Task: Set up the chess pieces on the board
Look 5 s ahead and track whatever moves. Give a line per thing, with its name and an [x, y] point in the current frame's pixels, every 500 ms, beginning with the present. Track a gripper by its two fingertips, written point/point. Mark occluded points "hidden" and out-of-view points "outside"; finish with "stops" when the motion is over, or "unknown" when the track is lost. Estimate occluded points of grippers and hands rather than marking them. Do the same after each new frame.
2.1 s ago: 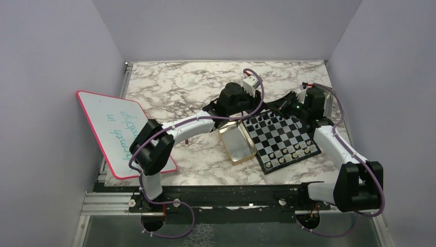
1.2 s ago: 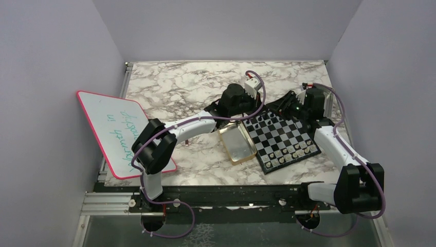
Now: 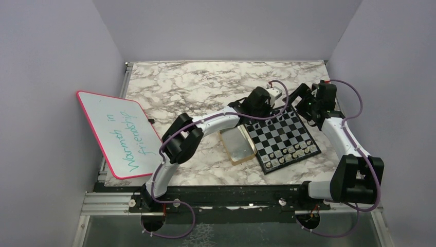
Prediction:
robot's left gripper: [268, 116]/[268, 117] [265, 120]/[265, 120] [265, 121]/[265, 121] [264, 121]/[264, 122] [264, 122]/[265, 123] [263, 122]/[265, 123] [263, 122]/[264, 123] [263, 122]/[264, 123] [262, 122]/[264, 124] [264, 104]/[270, 109] [234, 93]/[250, 104]
robot's right gripper: [284, 99]/[297, 111] [285, 101]/[298, 112] [286, 102]/[299, 114] [286, 102]/[299, 114] [286, 102]/[300, 114] [286, 102]/[299, 114] [286, 102]/[300, 114] [286, 102]/[300, 114] [286, 103]/[300, 114] [291, 95]/[306, 106] [308, 89]/[321, 95]

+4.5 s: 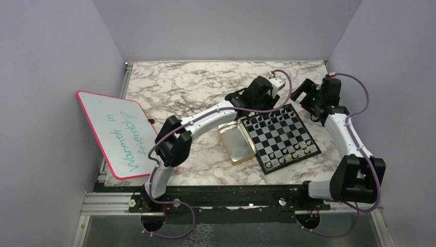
robot's left gripper: [265, 105]/[271, 109] [235, 93]/[251, 103] [214, 116]/[229, 127] [210, 117]/[226, 128] stops
robot's right gripper: [291, 95]/[305, 106] [307, 89]/[321, 95] [316, 91]/[326, 96] [313, 94]/[323, 98] [313, 91]/[321, 95] [312, 90]/[321, 94] [315, 91]/[319, 93] stops

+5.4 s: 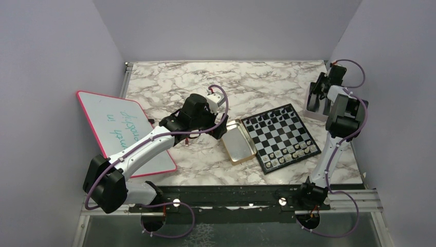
black chess piece: hidden hidden [318, 93] [303, 94] [288, 96] [287, 95] [286, 94] [285, 94] [286, 96] [285, 100] hidden
robot's left gripper: [212, 120]/[227, 130] [212, 120]/[227, 130] [212, 119]/[227, 130] [216, 111]/[230, 118] [234, 91]/[246, 94] [269, 93]/[278, 97] [278, 97]/[284, 100] [282, 94]/[287, 97] [287, 96]/[287, 96] [277, 105]/[277, 105] [254, 108]/[254, 108]
robot's right gripper: [313, 89]/[318, 91] [314, 91]/[316, 91] [317, 89]/[320, 90] [302, 92]/[304, 94] [289, 93]/[289, 95] [288, 93]/[287, 96] [287, 93]/[287, 95] [287, 93]/[287, 95] [289, 94]/[289, 96] [287, 98]/[287, 104] [286, 96]/[290, 99]

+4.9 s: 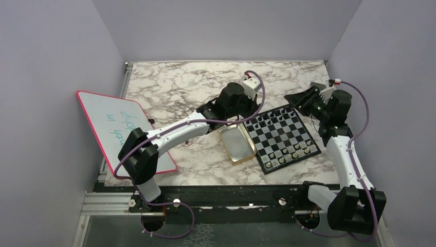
black chess piece: hidden [243, 114] [241, 116] [240, 117] [241, 117] [241, 114] [243, 112] [245, 107] [254, 111] [254, 117] [253, 119]
robot's left gripper: [258, 107]/[258, 107] [242, 114]/[242, 114] [237, 115]/[237, 115] [238, 118]/[238, 118] [239, 116]/[240, 117] [240, 112]/[240, 112] [241, 108]/[241, 108] [243, 103]/[243, 103] [253, 108]/[253, 108] [254, 115]/[254, 115] [254, 115]/[254, 115]
robot's right gripper: [286, 96]/[289, 100] [267, 106]/[270, 106] [245, 122]/[248, 111] [239, 122]/[240, 115] [239, 120]/[239, 116] [238, 117]/[240, 114] [238, 126]/[245, 114] [251, 127]/[267, 121] [270, 121]/[290, 125] [277, 121]/[297, 125] [279, 121]/[299, 125]

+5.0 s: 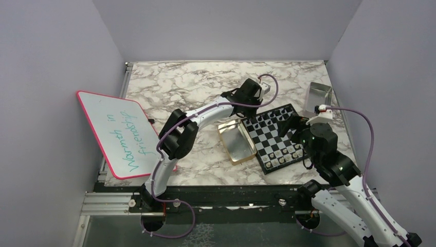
robot's left gripper: [255, 115]/[255, 115] [254, 118]/[254, 118] [253, 117]/[256, 119] [255, 116]/[257, 117] [255, 116]/[256, 118] [255, 118]/[256, 119] [255, 118]/[256, 119] [255, 111]/[260, 114] [222, 79]/[239, 85] [202, 113]/[218, 122] [199, 118]/[215, 128]
robot's right gripper: [279, 121]/[299, 125] [279, 122]/[299, 126] [278, 123]/[298, 126] [278, 124]/[297, 127] [277, 124]/[297, 127] [277, 124]/[297, 127] [277, 124]/[297, 127] [276, 123]/[296, 127] [272, 113]/[292, 115] [307, 92]/[316, 96] [307, 88]/[310, 89]

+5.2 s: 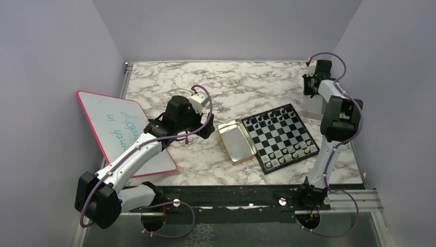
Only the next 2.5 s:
silver metal tin: [316, 101] [315, 104] [313, 108] stops
robot's left gripper: [199, 119]/[215, 129] [199, 119]/[215, 129] [199, 119]/[215, 129] [199, 119]/[214, 129] [199, 118]/[215, 127] [199, 103]/[217, 108]
robot's right gripper: [303, 93]/[305, 93] [304, 102]/[305, 102] [301, 107]/[302, 106] [299, 108]/[302, 106] [292, 100]/[310, 97] [282, 98]/[298, 100]

